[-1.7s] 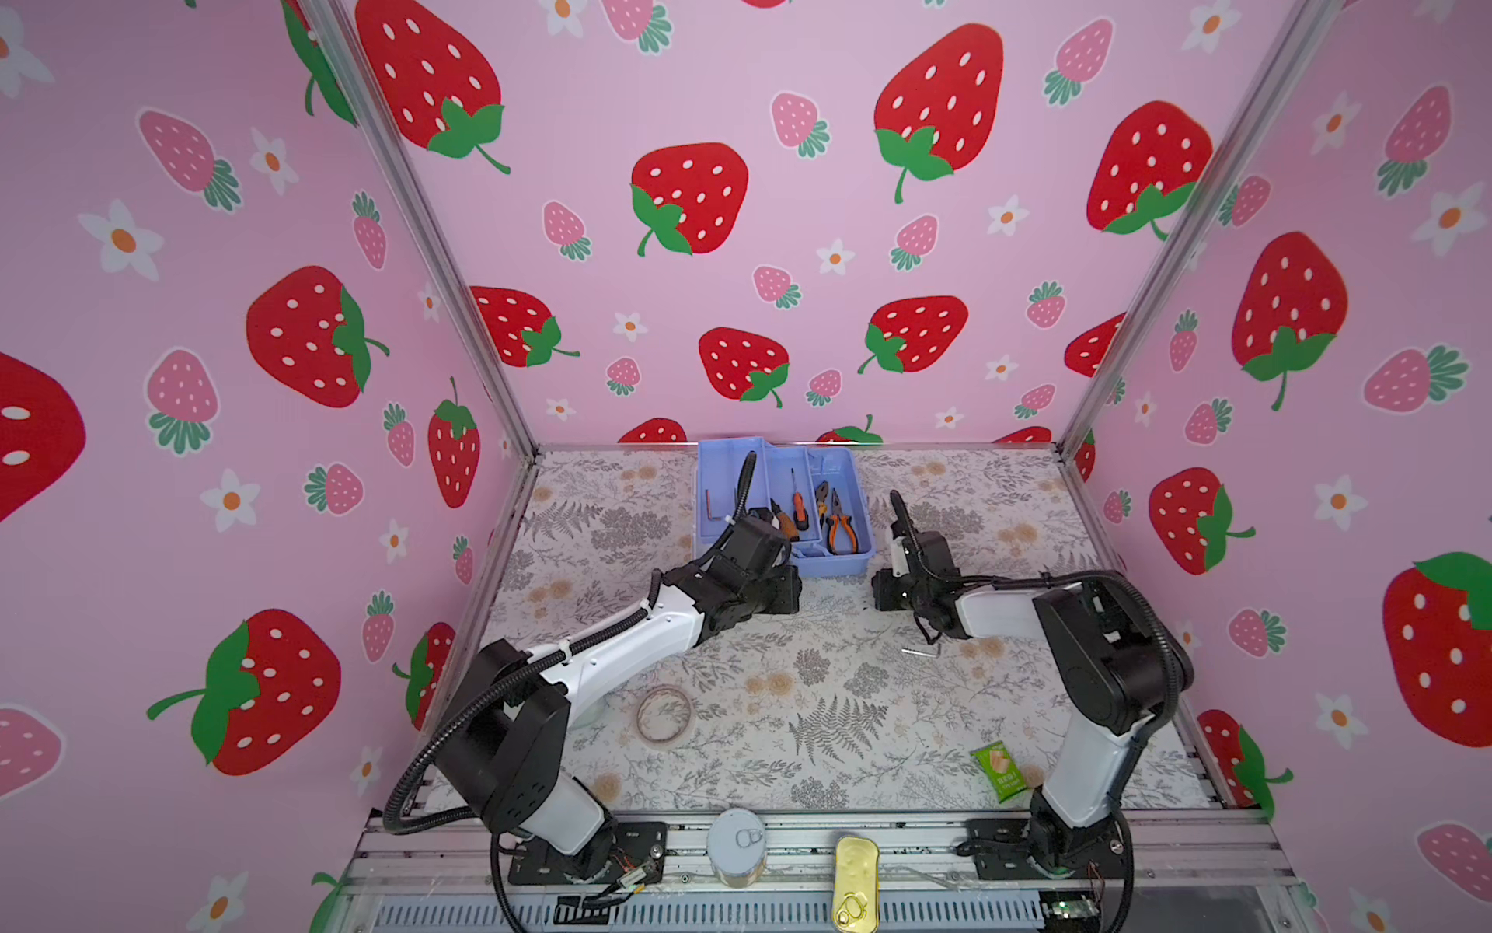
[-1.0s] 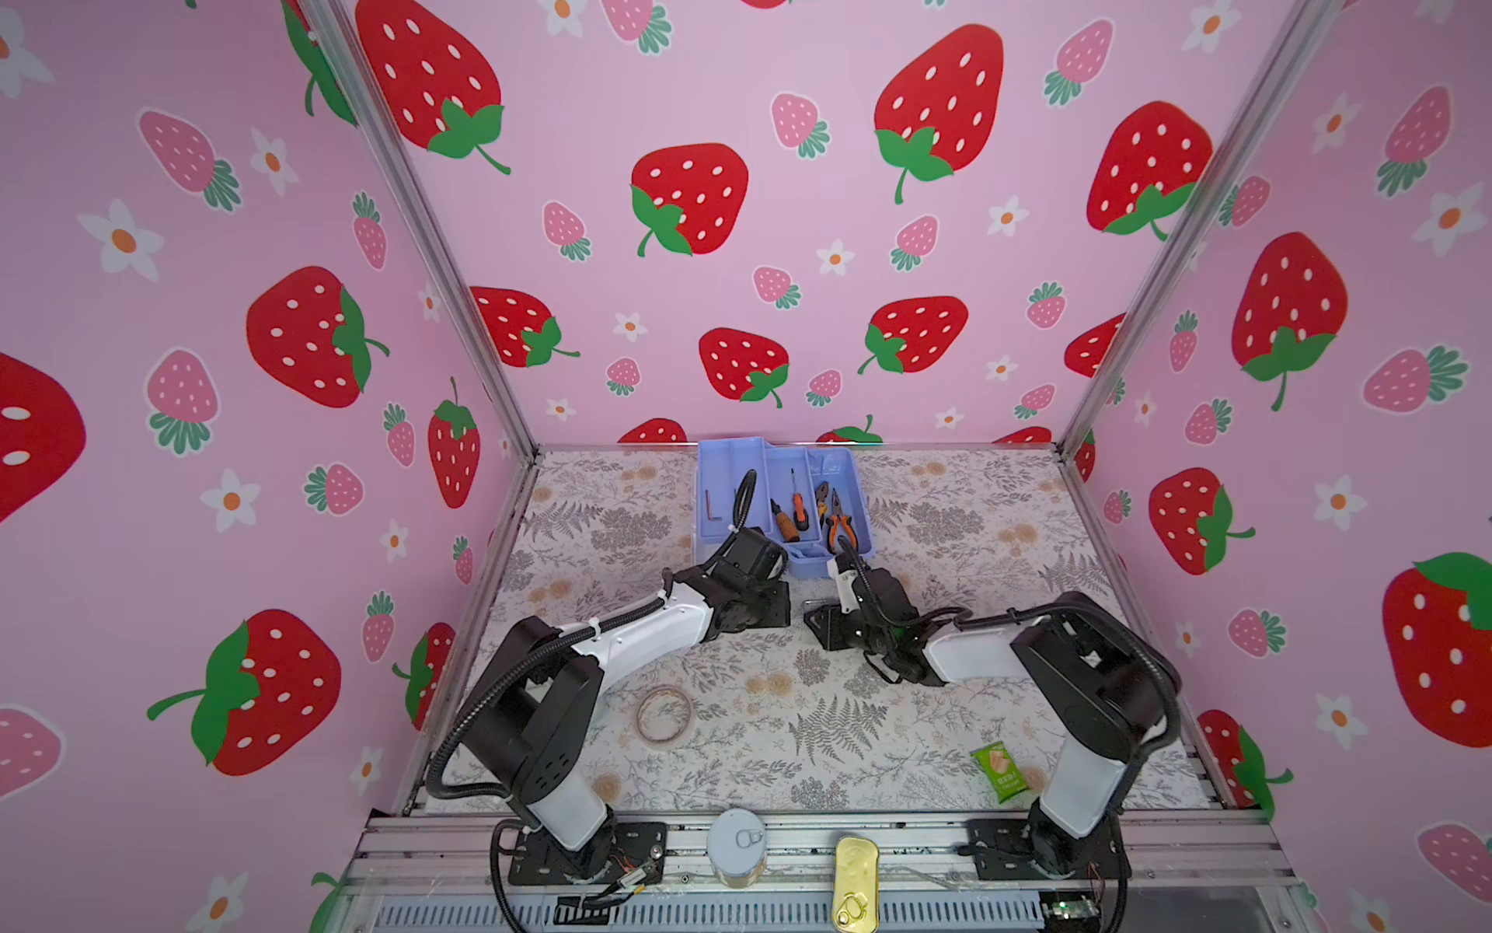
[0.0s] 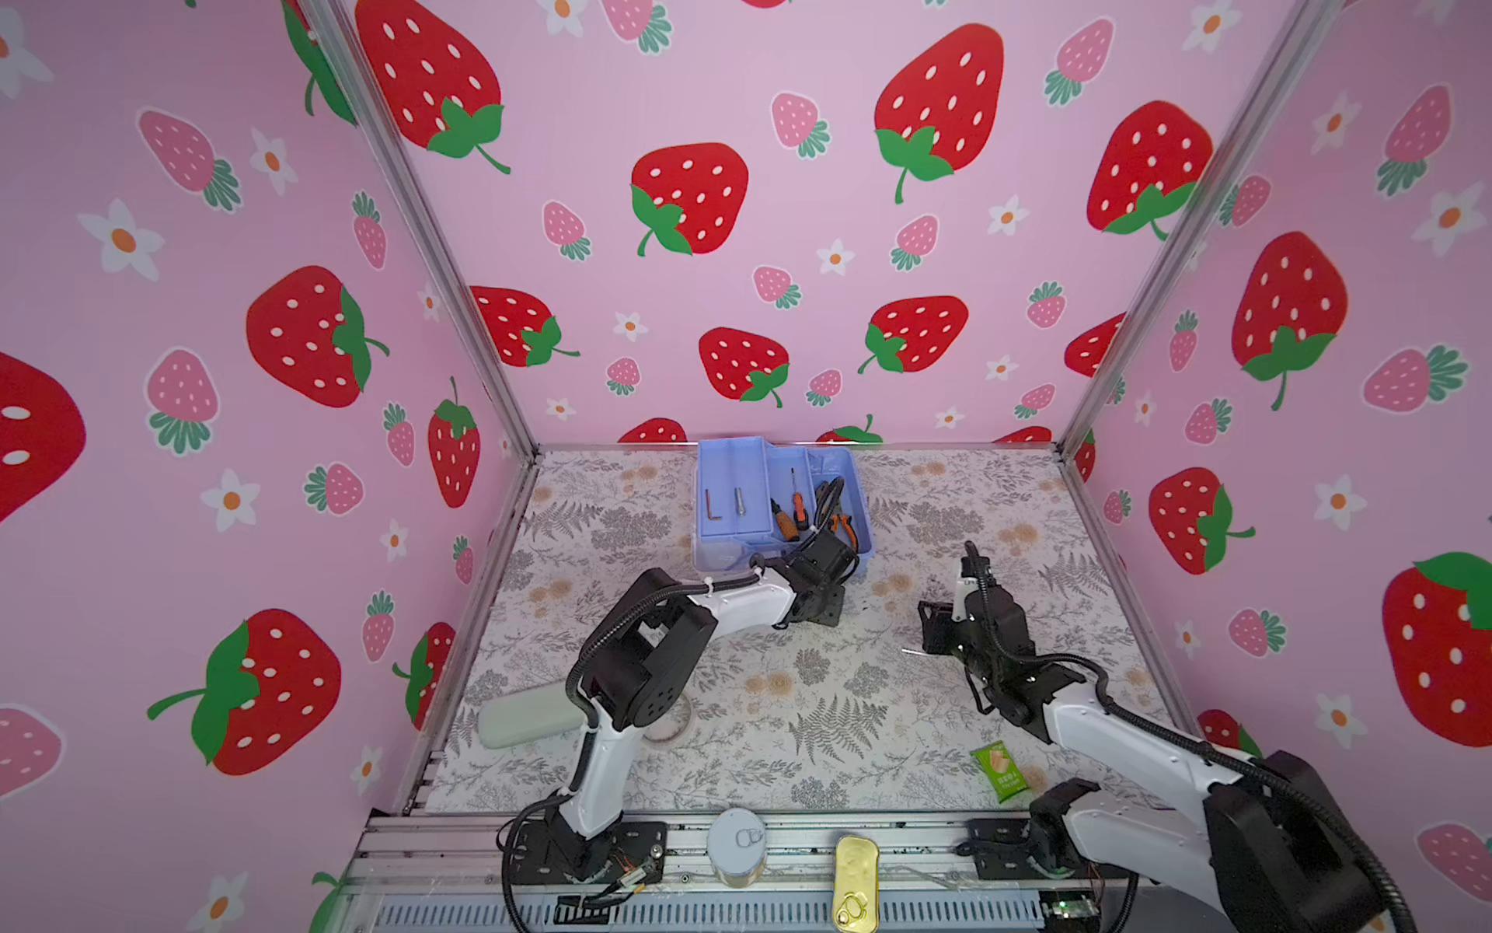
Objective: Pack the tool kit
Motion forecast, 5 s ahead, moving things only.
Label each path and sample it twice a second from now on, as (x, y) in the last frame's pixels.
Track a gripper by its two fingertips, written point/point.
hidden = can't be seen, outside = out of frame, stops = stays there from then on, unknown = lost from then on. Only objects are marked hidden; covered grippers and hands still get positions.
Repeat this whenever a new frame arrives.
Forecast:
robot's left gripper: (807, 600)/(833, 606) (822, 603)/(828, 605) (819, 611)/(819, 612) (747, 534)/(748, 534) (718, 496)/(718, 496) (718, 489)/(728, 488) (714, 479)/(728, 478) (720, 483)/(735, 481) (724, 483)/(736, 483) (723, 478)/(737, 478) (748, 487)/(765, 487)
robot's right gripper: (921, 602)/(935, 604) (923, 602)/(937, 605) (928, 606)/(942, 608) (933, 608)/(947, 611) (935, 613)/(949, 616) (932, 619)/(946, 623) (947, 629)/(964, 634) (943, 648)/(962, 653) (935, 641)/(953, 646) (936, 639)/(954, 644) (930, 632)/(946, 636)

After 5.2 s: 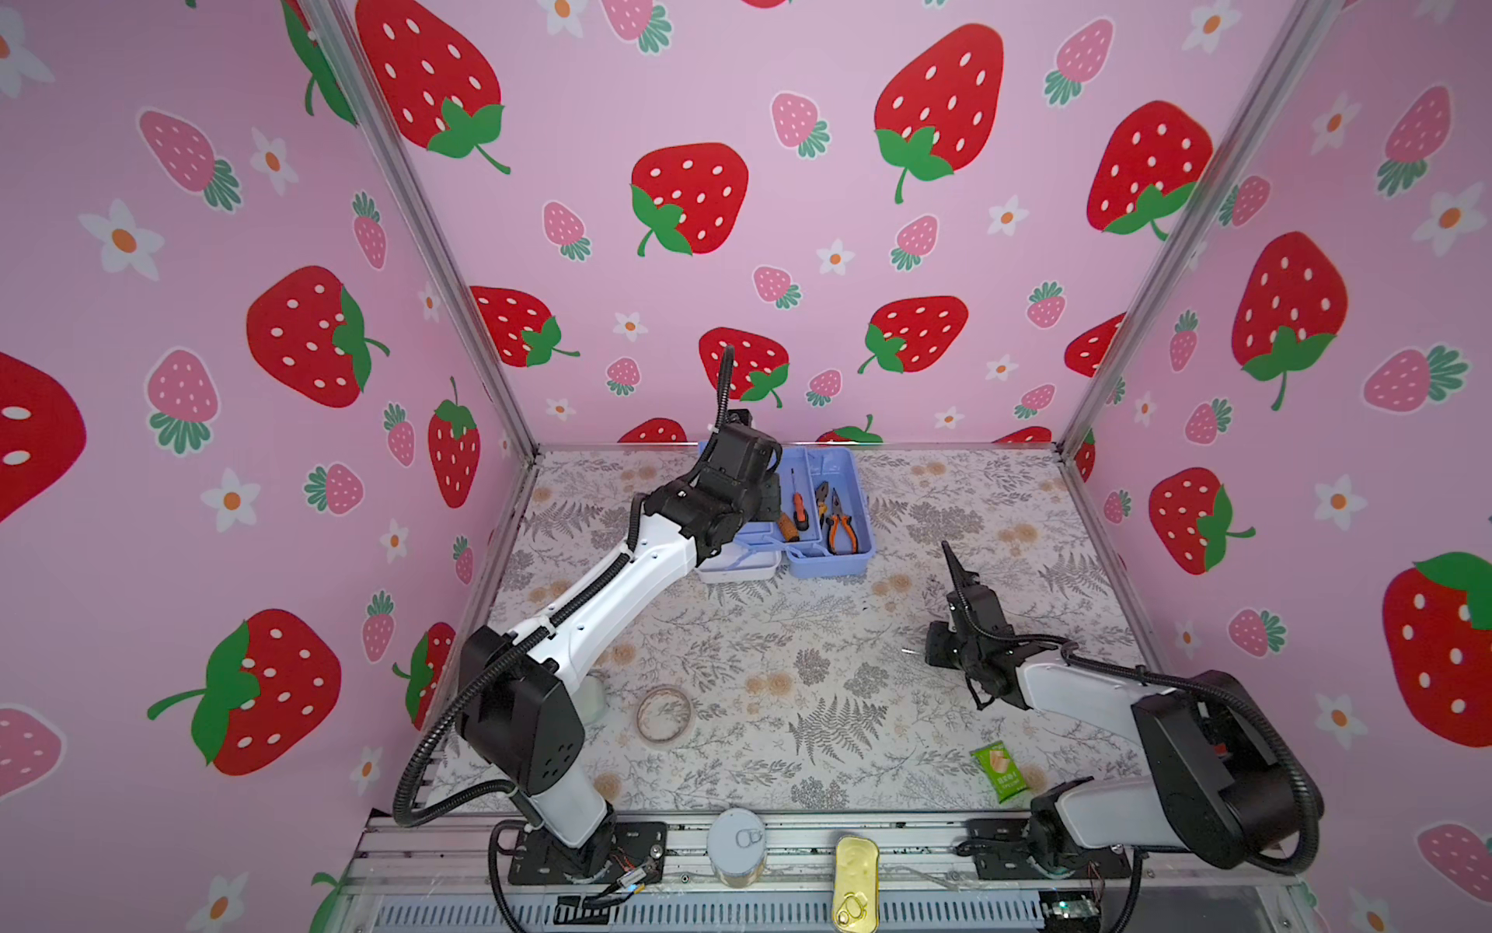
robot's left gripper: (749, 487)/(766, 487) (753, 497)/(769, 496) (756, 500)/(773, 500) (766, 509)/(783, 509) (804, 540)/(818, 542) (819, 544)/(836, 548) (827, 545)/(848, 550) (847, 561)/(874, 571) stops
robot's right gripper: (926, 632)/(941, 635) (931, 632)/(937, 634) (938, 637)/(938, 637) (939, 606)/(939, 606) (949, 585)/(949, 585) (956, 579)/(957, 579) (964, 575)/(965, 575) (964, 573)/(964, 573) (942, 635)/(960, 640) (930, 645)/(943, 649) (922, 640)/(922, 640)

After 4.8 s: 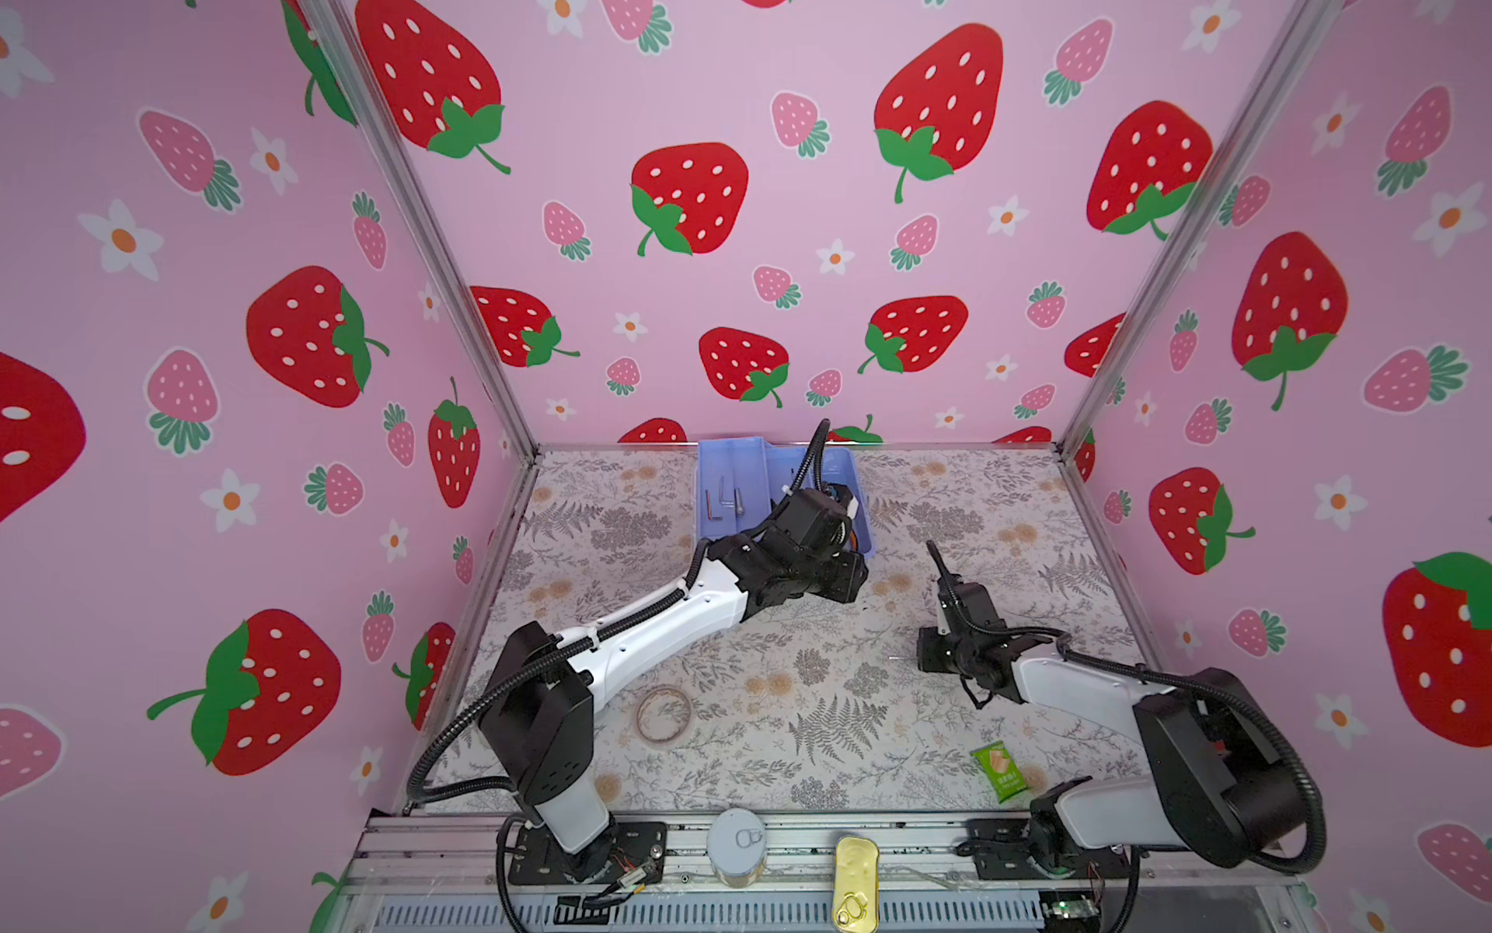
thin silver hex key: hidden (904, 611) (902, 609) (900, 606) (900, 604) hidden hidden hidden (720, 492) stops
robot's left gripper: (840, 568)/(867, 575) (849, 576)/(876, 584) (869, 596)/(899, 605) (888, 619)/(911, 628) (903, 614)/(905, 614) (851, 572)/(853, 573) (742, 482)/(744, 481) (726, 464)/(728, 463) (713, 464)/(718, 464) (708, 468)/(719, 467) (661, 502)/(676, 497)
robot's right gripper: (919, 641)/(924, 642) (920, 626)/(921, 626) (909, 590)/(909, 590) (902, 590)/(902, 590) (900, 588)/(900, 588) (914, 575)/(937, 566) (921, 577)/(950, 572) stops

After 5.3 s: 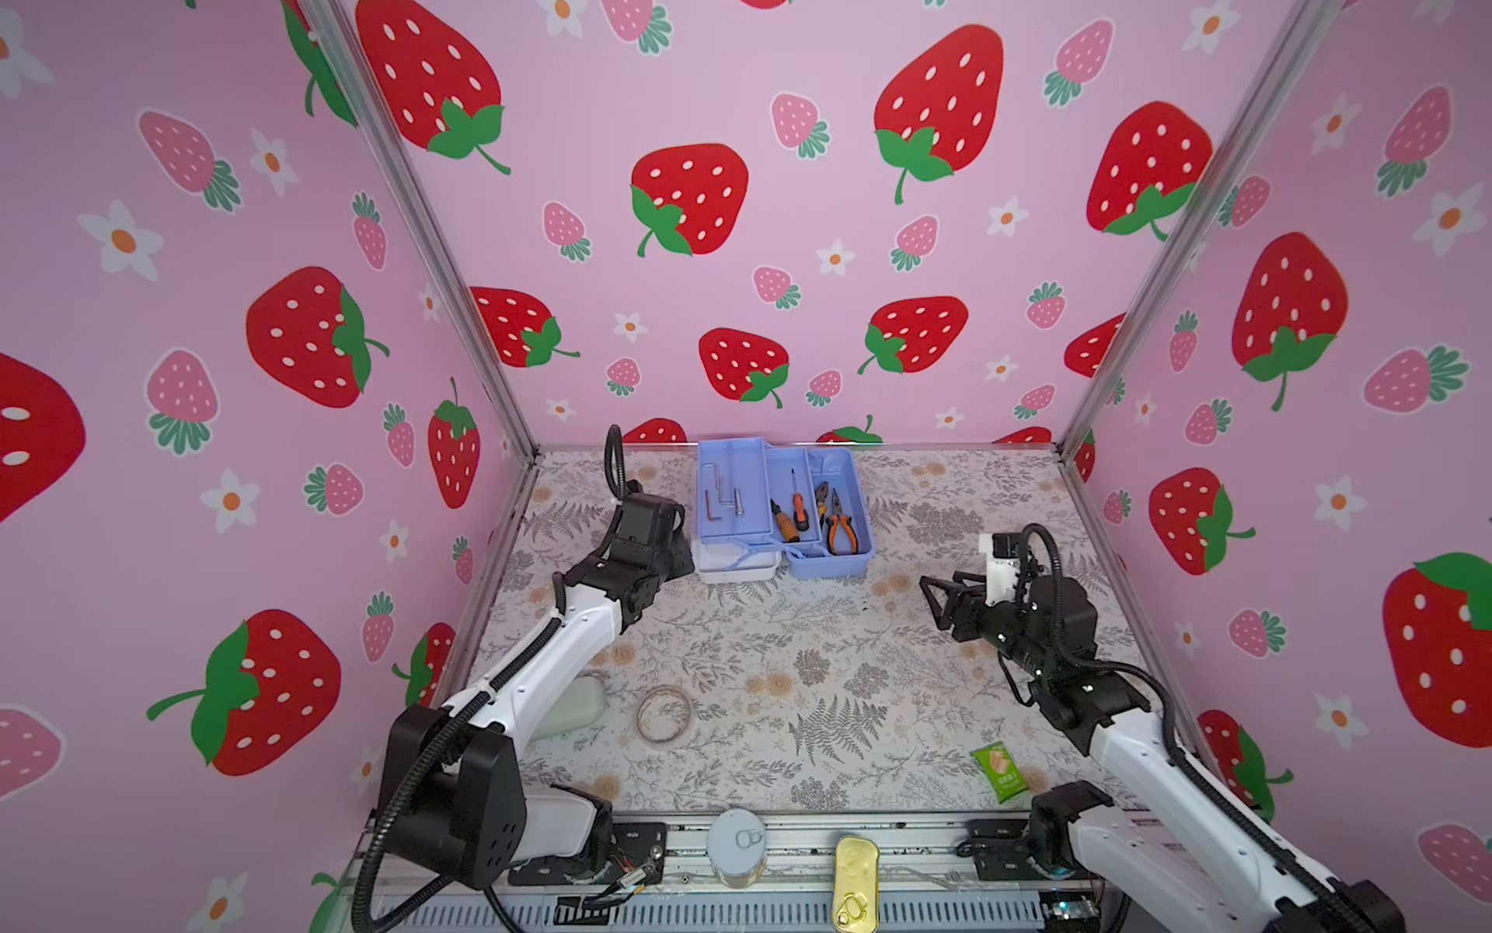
robot's left gripper: (658, 550)/(672, 546) (660, 576)/(680, 569) (677, 583)/(698, 575) (682, 585)/(707, 575) (685, 578)/(707, 569) (672, 566)/(696, 554) (694, 551)/(698, 548) (683, 547)/(686, 546) (689, 539)/(692, 539) (713, 531)/(717, 531) (734, 523)/(738, 524)
robot's right gripper: (923, 581)/(951, 577) (914, 582)/(947, 582) (904, 557)/(931, 561) (879, 534)/(902, 538) (860, 522)/(881, 525) (854, 529)/(874, 531) (853, 529)/(873, 530) (850, 534)/(866, 535) (841, 551)/(857, 551) stops

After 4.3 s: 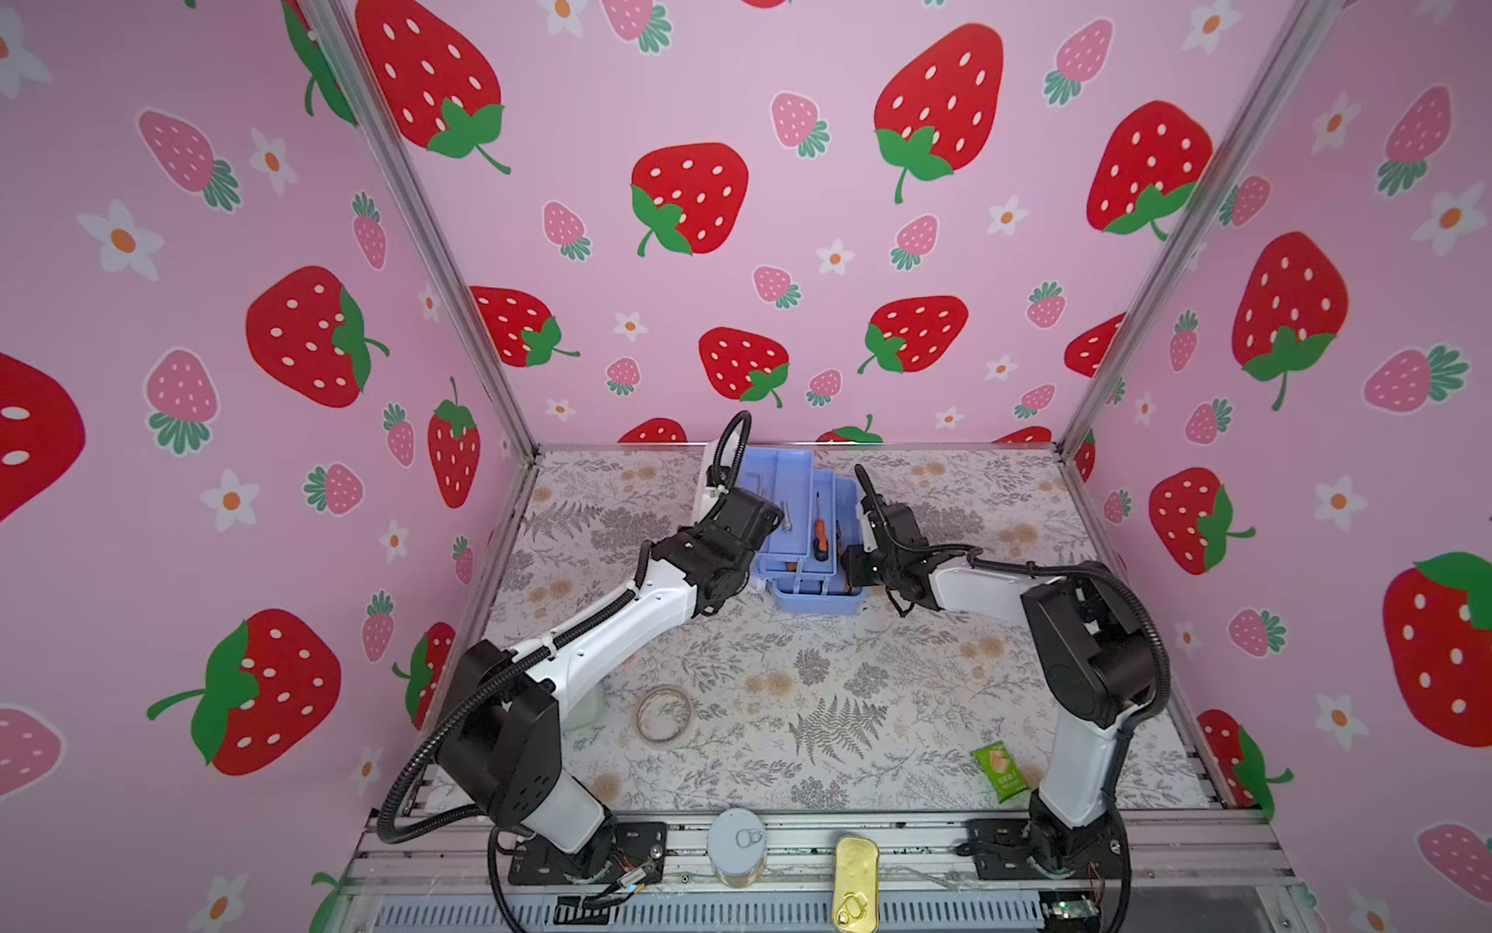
blue toolbox with white lid: (786, 527) (787, 527) (789, 527) (790, 527) (799, 525) (806, 525) stops
robot's left gripper: (705, 533)/(709, 534) (727, 524)/(731, 525) (741, 524)/(745, 525) (747, 523)/(751, 524) (771, 521)/(778, 523) (803, 525)/(812, 527) (835, 535)/(844, 538) (847, 532)/(867, 538) (787, 502)/(822, 506) (781, 531)/(814, 534) (775, 540)/(807, 541)
robot's right gripper: (841, 556)/(856, 556) (841, 557)/(856, 557) (840, 556)/(856, 556) (838, 556)/(856, 556) (839, 556)/(859, 557) (845, 554)/(866, 554) (880, 531)/(901, 536) (898, 563)/(906, 566) (861, 584)/(869, 588) (852, 557)/(858, 566) (863, 548)/(867, 559)

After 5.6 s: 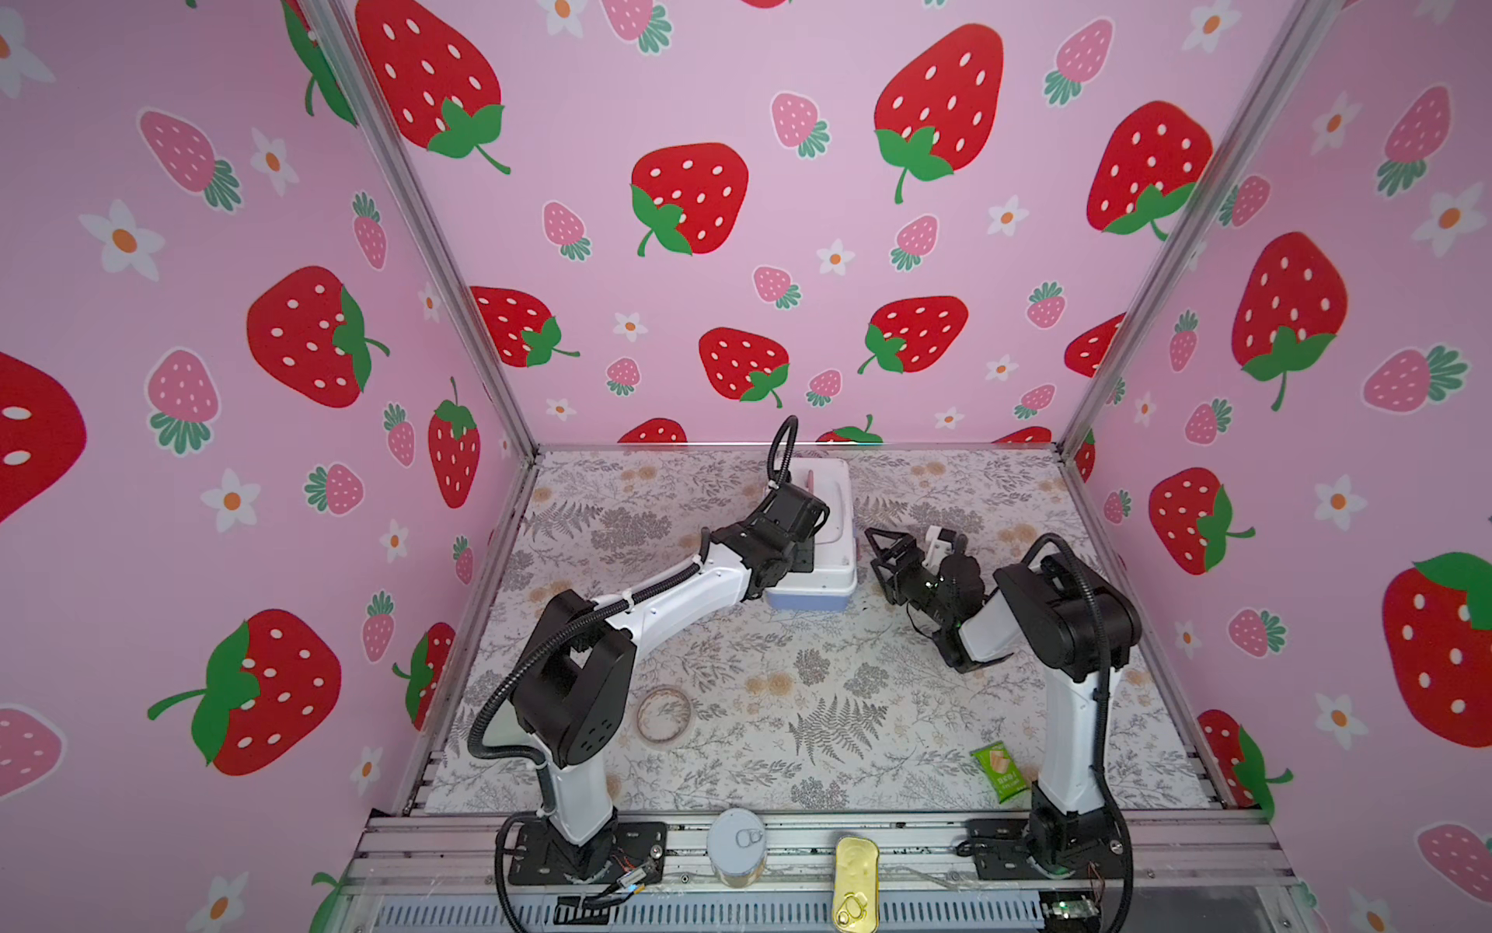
robot's right gripper: (868, 532)/(870, 560) (860, 525)/(845, 561) (863, 508)/(845, 542) (861, 509)/(855, 531) (858, 500)/(858, 517) (856, 509)/(858, 520) (854, 509)/(855, 522) (852, 513)/(853, 526) (854, 517)/(854, 530) (853, 531)/(854, 540) (849, 531)/(850, 539)

